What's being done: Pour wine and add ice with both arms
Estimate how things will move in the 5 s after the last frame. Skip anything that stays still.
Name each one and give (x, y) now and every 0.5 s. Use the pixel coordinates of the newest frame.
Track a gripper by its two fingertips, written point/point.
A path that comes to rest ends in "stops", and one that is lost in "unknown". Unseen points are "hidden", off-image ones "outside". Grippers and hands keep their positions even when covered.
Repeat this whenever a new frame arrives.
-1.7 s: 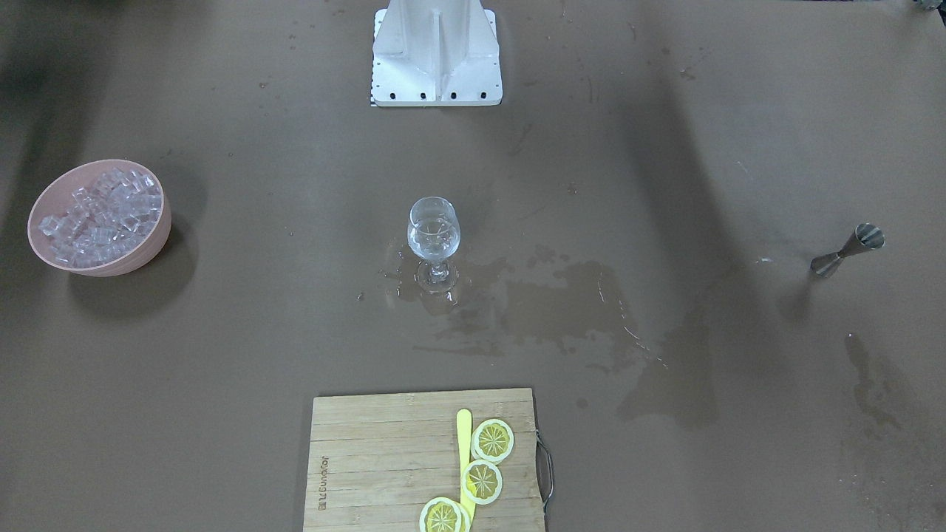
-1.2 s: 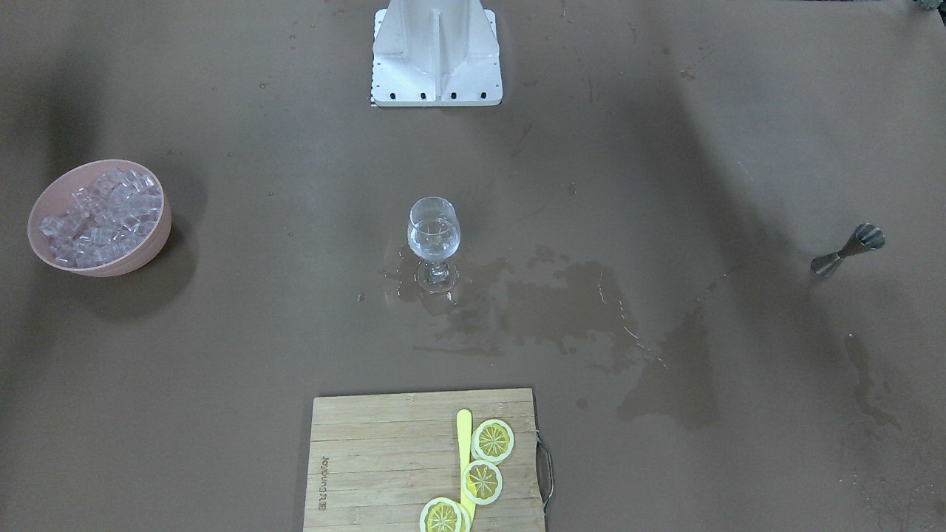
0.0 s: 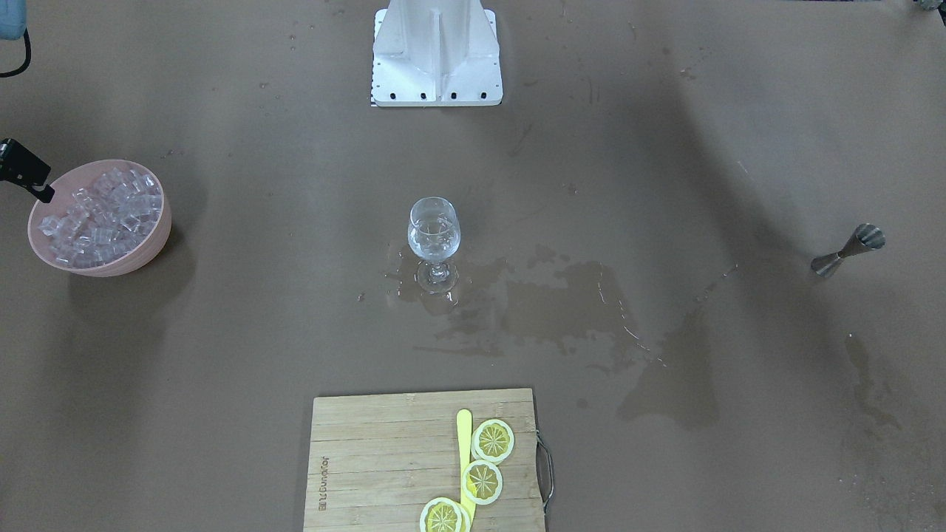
robot's left gripper: outside outside outside outside outside outside outside outside outside outside (935, 211)/(887, 188)
robot's right gripper: (50, 199)/outside (92, 211)/(35, 208) (102, 224)/(48, 220) (111, 227)/(60, 221) (123, 230)/(80, 224) (132, 229)/(92, 224) (127, 229)/(97, 225) (118, 229)/(96, 227) (113, 229)/(91, 226) (127, 229)/(99, 226) (131, 228)/(104, 225)

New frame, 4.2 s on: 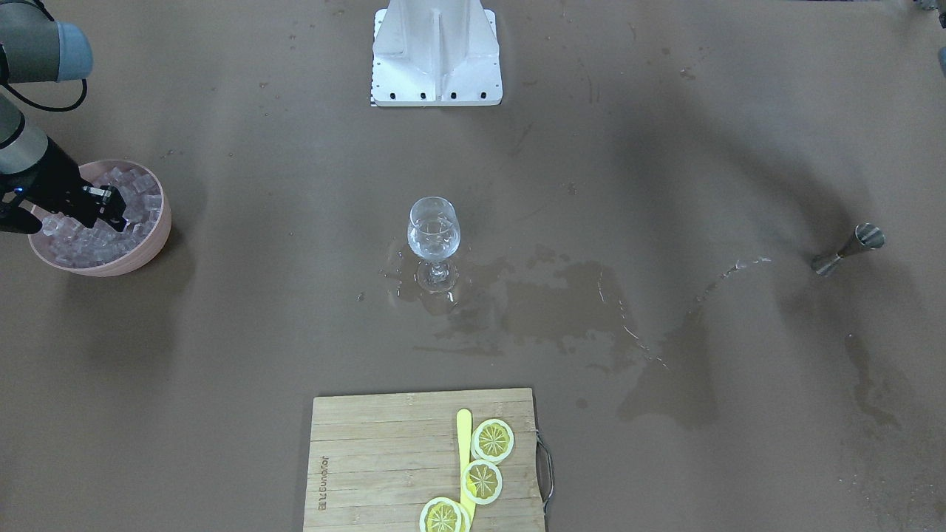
robot's left gripper: outside outside/(924, 189) (917, 210)/(870, 184) (907, 211)/(861, 183) (911, 226)/(863, 199) (899, 226)/(852, 199) (888, 228)/(841, 200) (884, 244)/(836, 217) (870, 252)/(823, 225) (868, 260)/(820, 233) (866, 262)/(818, 236)
robot's right gripper: (123, 229)/(95, 226) (129, 229)/(101, 226) (131, 228)/(106, 225) (127, 227)/(110, 225) (126, 226)/(111, 225) (126, 228)/(108, 226) (127, 229)/(107, 227) (117, 229)/(116, 229) (119, 227)/(111, 226) (129, 226)/(93, 223) (120, 230)/(82, 226)

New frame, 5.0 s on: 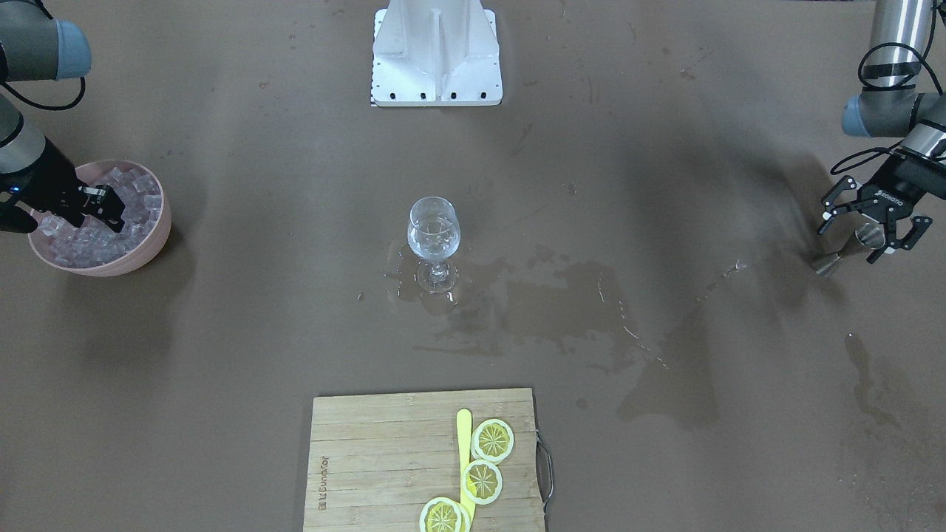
clear ice cube: (96, 239) (96, 239) (96, 239) (96, 239) (97, 240) (95, 240) (91, 240) (87, 223) (78, 220) stops
robot's left gripper: (866, 262)/(818, 236) (862, 263)/(815, 237) (860, 263)/(814, 238) (859, 263)/(813, 238) (866, 268)/(818, 244) (866, 271)/(818, 247) (859, 272)/(813, 250) (856, 272)/(815, 252) (854, 270)/(818, 253) (854, 270)/(821, 254) (854, 272)/(824, 258)
robot's right gripper: (122, 229)/(82, 225) (112, 234)/(79, 230) (114, 236)/(83, 231) (110, 237)/(84, 234) (108, 239)/(95, 237) (111, 240)/(98, 239) (102, 239)/(89, 238) (100, 224)/(86, 222) (89, 220)/(75, 218) (82, 216)/(67, 215) (86, 212)/(70, 212)

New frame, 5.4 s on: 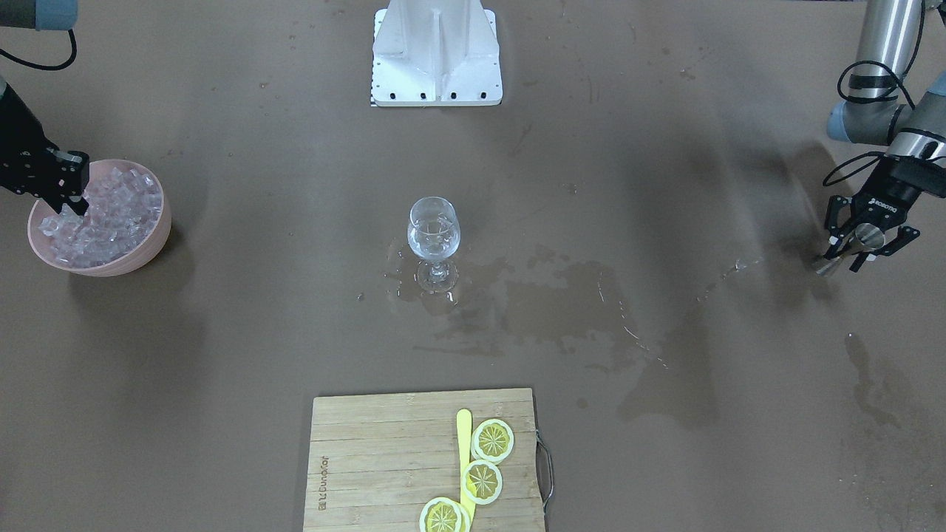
steel jigger: (850, 251) (851, 252) (851, 253) (850, 253) (849, 253) (841, 258) (818, 274) (793, 290) (753, 283) (713, 276) (672, 269)
clear ice cube: (71, 214) (68, 213) (66, 212) (65, 211) (64, 209) (62, 209) (57, 209) (50, 208) (44, 206) (38, 204) (33, 202)
robot's left gripper: (852, 272)/(826, 260) (848, 271)/(828, 262) (845, 270)/(830, 263) (843, 269)/(831, 264) (843, 270)/(831, 265) (833, 273)/(821, 267) (810, 290)/(799, 283) (778, 311)/(766, 304) (742, 319)/(729, 311) (699, 303)/(686, 295) (654, 293)/(641, 284)
robot's right gripper: (84, 213)/(68, 212) (83, 213)/(67, 213) (79, 213)/(64, 213) (79, 211)/(63, 211) (79, 209)/(64, 208) (79, 208)/(64, 208) (74, 209)/(59, 209) (64, 209)/(49, 208) (60, 204)/(45, 204) (54, 203)/(38, 203) (46, 201)/(30, 202)

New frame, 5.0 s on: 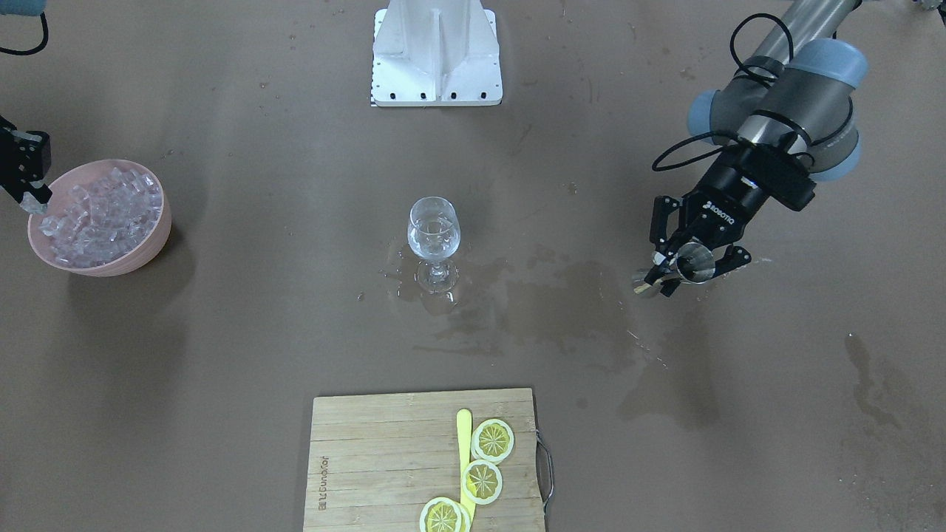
steel jigger: (677, 270) (624, 258) (571, 246) (530, 234) (509, 223) (501, 220) (494, 219) (488, 217) (490, 226) (492, 235) (484, 231)
robot's left gripper: (661, 295)/(648, 286) (601, 277)/(587, 268) (548, 268)/(536, 259) (528, 264)/(516, 256) (509, 250)/(498, 244) (493, 237)/(484, 231) (487, 231)/(478, 226) (490, 242)/(482, 238) (490, 258)/(482, 253) (495, 261)/(488, 258) (485, 253)/(479, 251)

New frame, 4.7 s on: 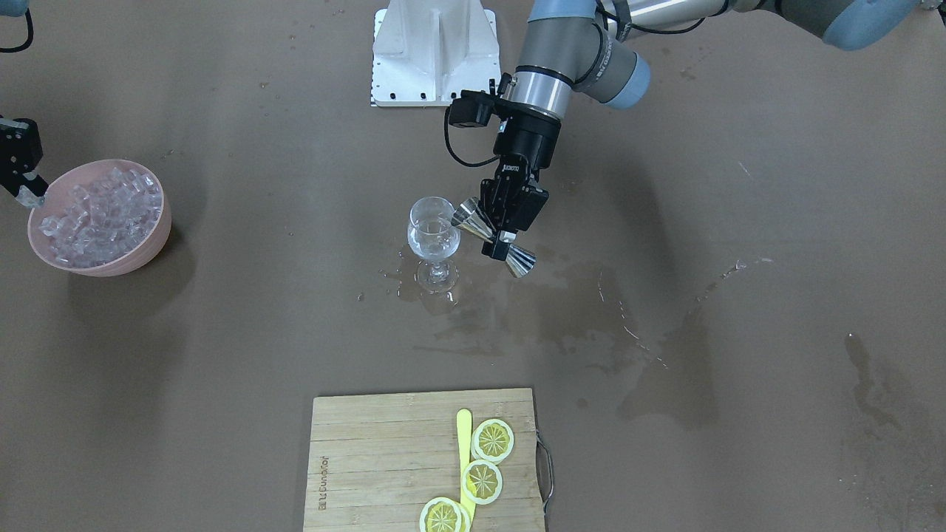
steel jigger: (492, 238) (480, 228) (472, 221) (480, 223) (489, 224) (490, 226) (490, 227) (490, 227) (485, 224) (489, 222) (483, 217)
robot's left gripper: (496, 261)/(489, 258) (479, 248)/(474, 246) (472, 242)/(468, 241) (476, 241)/(473, 241) (490, 246)/(487, 247) (498, 250)/(496, 250) (500, 251)/(497, 252) (494, 248)/(492, 250) (490, 245)/(488, 247) (495, 244)/(495, 246) (487, 236)/(487, 239)

